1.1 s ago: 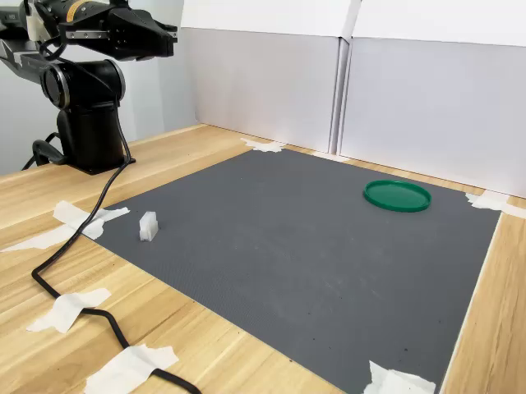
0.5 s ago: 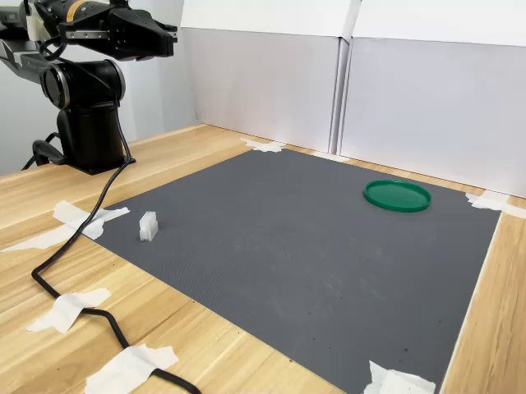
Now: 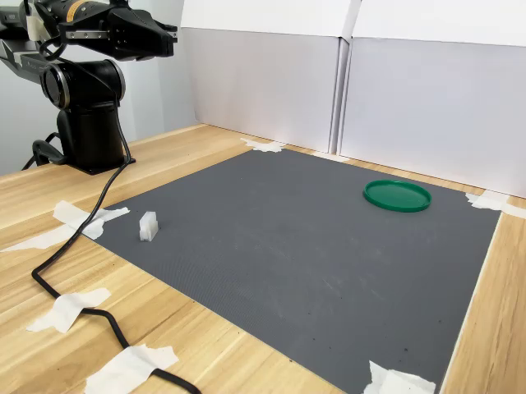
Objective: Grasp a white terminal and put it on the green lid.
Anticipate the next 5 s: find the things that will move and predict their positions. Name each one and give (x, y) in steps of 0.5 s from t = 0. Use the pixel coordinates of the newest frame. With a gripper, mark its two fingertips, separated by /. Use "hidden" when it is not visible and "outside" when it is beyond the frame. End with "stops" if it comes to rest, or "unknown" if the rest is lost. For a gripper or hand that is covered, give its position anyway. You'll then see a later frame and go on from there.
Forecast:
black robot gripper: (171, 48)/(173, 48) (171, 49)/(174, 48) (172, 49)/(175, 48) (158, 68)/(173, 65) (145, 86)/(172, 81) (145, 107)/(179, 99) (154, 119)/(193, 109) (102, 139)/(160, 125) (112, 185)/(161, 162) (122, 231)/(163, 199) (125, 241)/(166, 207)

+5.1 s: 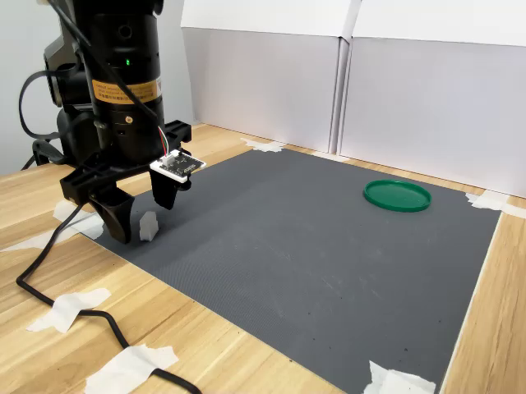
white terminal: (149, 226) (149, 226) (149, 226) hidden hidden hidden hidden hidden (395, 190) stops
black robot gripper: (126, 241)/(166, 207) (127, 247)/(164, 213) (141, 240)/(158, 222) (198, 208)/(208, 195) (254, 175)/(259, 167) (311, 142)/(310, 139) (386, 178)/(383, 174) (400, 194)/(391, 184) (392, 151)/(377, 137) (328, 57)/(324, 53) (196, 46)/(199, 39)

